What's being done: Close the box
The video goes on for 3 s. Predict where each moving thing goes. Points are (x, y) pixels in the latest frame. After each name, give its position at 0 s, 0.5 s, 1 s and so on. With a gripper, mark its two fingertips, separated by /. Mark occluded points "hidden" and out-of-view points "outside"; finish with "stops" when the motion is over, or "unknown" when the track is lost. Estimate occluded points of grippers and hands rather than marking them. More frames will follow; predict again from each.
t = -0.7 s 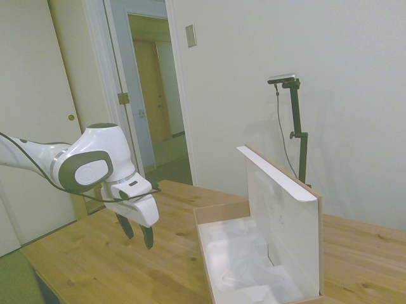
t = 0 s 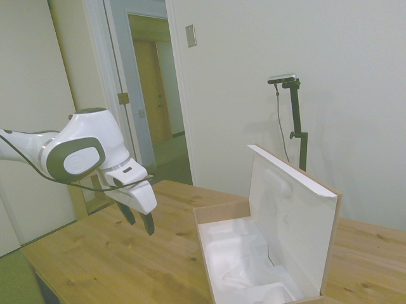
gripper: (152, 230)/(135, 221) (166, 181)/(149, 172) (218, 154)/(198, 145) (279, 145)/(253, 137) (329, 140)/(295, 132) (362, 157)/(325, 146) (318, 182)/(291, 164)

